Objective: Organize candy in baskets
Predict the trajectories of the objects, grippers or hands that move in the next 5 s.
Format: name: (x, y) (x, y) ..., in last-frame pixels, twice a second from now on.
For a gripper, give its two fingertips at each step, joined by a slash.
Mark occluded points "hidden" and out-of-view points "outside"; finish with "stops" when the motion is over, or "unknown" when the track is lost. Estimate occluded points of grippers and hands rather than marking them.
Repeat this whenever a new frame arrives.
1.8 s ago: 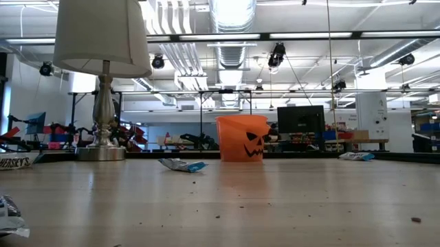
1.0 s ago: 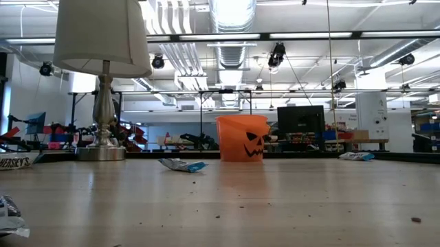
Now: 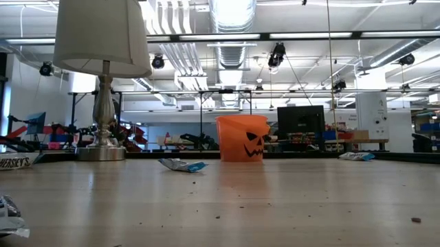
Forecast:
robot's right gripper: outside outside outside outside outside outside/(257, 0) outside (182, 24)/(191, 39) (166, 88)/(176, 98) (166, 133)/(176, 139) (182, 161)/(193, 163)

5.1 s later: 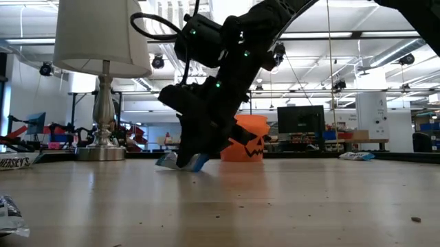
white and blue candy bar: (182, 163) (193, 147) (205, 132) (216, 117) (268, 85) (335, 58) hidden hidden hidden hidden hidden
robot's right gripper: (183, 164)/(194, 167) (188, 172)/(192, 173) (197, 147)/(199, 148) (223, 114)/(223, 114) (258, 96)/(258, 96) (353, 37)/(353, 38) outside outside outside outside outside

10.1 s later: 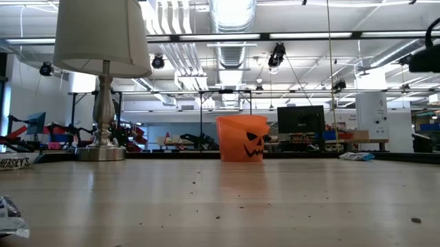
dark wrapped candy: hidden hidden hidden hidden hidden hidden (415, 88) (375, 62) (320, 20) hidden hidden
robot's right gripper: outside outside outside outside outside outside outside (380, 71)/(381, 71) (311, 27)/(312, 27) outside outside

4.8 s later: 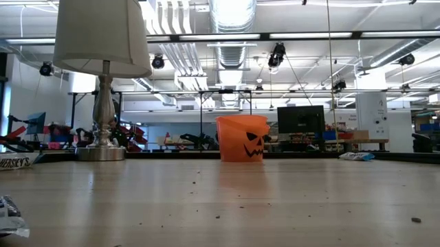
robot's right gripper: outside outside outside outside outside outside outside outside outside outside outside/(249, 7)

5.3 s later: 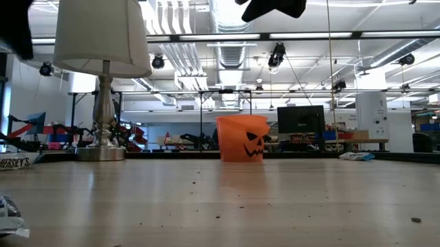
white Hershey's candy bar: (15, 161) (15, 161) (15, 161) (15, 161) (17, 163) (16, 163) (26, 144) (61, 89) (78, 15) hidden hidden
robot's left gripper: (30, 56)/(32, 55) outside/(2, 109) (3, 131)/(18, 132) (5, 138)/(19, 141) outside/(13, 159) outside/(5, 173) (7, 148)/(7, 149) (42, 97)/(42, 97) (97, 6)/(97, 6) outside outside
robot's right gripper: (241, 6)/(246, 20) (239, 1)/(244, 16) outside/(244, 15) outside/(244, 15) outside/(245, 14) outside/(246, 13) outside/(247, 14) outside/(247, 14) outside outside outside

